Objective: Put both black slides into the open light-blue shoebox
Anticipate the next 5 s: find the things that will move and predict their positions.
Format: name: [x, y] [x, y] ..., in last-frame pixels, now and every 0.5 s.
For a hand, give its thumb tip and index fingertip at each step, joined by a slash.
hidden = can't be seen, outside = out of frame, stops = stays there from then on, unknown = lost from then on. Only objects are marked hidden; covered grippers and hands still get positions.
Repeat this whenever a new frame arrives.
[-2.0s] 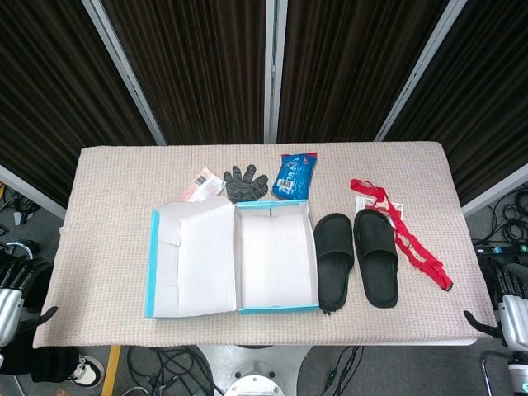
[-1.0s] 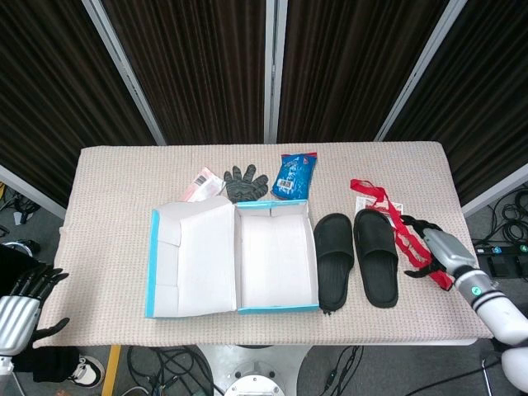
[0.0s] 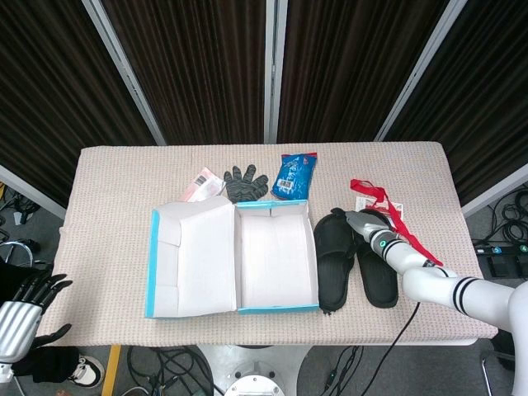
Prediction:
black slide: [334, 261] [334, 262] [335, 260] [353, 244] [357, 222] [310, 230] [264, 242] [252, 249] [245, 250] [243, 251] [243, 255]
right robot hand: [347, 255]/[332, 211] [345, 256]/[332, 218] [345, 253]/[333, 219] [363, 237]/[356, 198] [379, 222]/[365, 173] [331, 227]/[320, 178] [284, 237]/[271, 191] [272, 243]/[257, 202] [265, 244]/[249, 206] [263, 246]/[247, 208] [262, 251]/[246, 213]

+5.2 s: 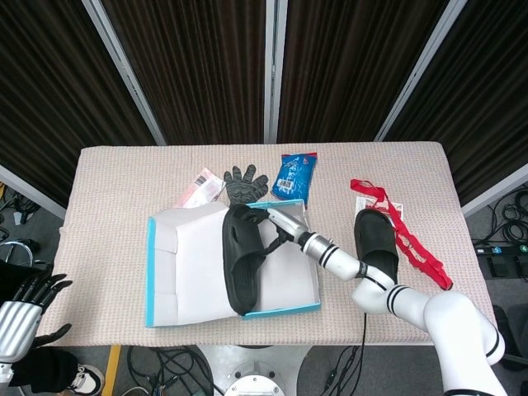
black slide: [243, 257] [246, 262] [247, 262] [247, 262] [246, 262] [247, 264] [250, 266] stops
left robot hand: [71, 325]/[73, 282] [71, 325]/[73, 282] [71, 325]/[73, 282] [71, 325]/[73, 282] [71, 325]/[73, 282] [71, 325]/[73, 282] [71, 325]/[73, 282] [71, 325]/[73, 282] [69, 322]/[70, 278] [63, 313]/[62, 270] [56, 304]/[51, 263]
right robot hand: [262, 254]/[245, 216] [266, 260]/[244, 217] [280, 260]/[259, 210] [271, 256]/[251, 218] [249, 263]/[227, 231] [244, 270]/[220, 242] [246, 277]/[221, 249] [252, 266]/[231, 233] [332, 265]/[312, 226] [388, 266]/[368, 223] [385, 259]/[369, 212]

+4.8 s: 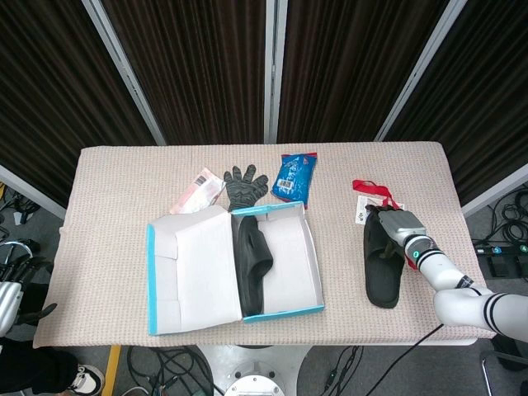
black slide: [384, 258] [384, 258] [385, 266] [378, 257] [389, 238] [336, 231] [290, 252] [282, 251] [285, 257] [290, 257] [295, 254]
right robot hand: [384, 257]/[368, 210] [388, 262]/[371, 215] [388, 261]/[374, 219] [386, 251]/[375, 213] [398, 234]/[389, 194] [353, 229]/[341, 186] [307, 243]/[290, 207] [300, 244]/[280, 209] [302, 250]/[282, 216] [305, 249]/[285, 218] [311, 249]/[292, 215]

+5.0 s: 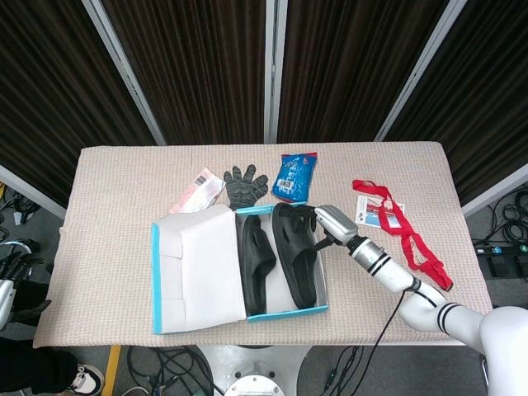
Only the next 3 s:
black slide: [295, 254] [293, 259] [297, 259] [295, 264] stops
right robot hand: [311, 249]/[292, 215] [309, 253]/[288, 219] [313, 252]/[287, 215] [309, 256]/[291, 206] [295, 275]/[266, 228] [300, 273]/[276, 233] [333, 264]/[317, 213]

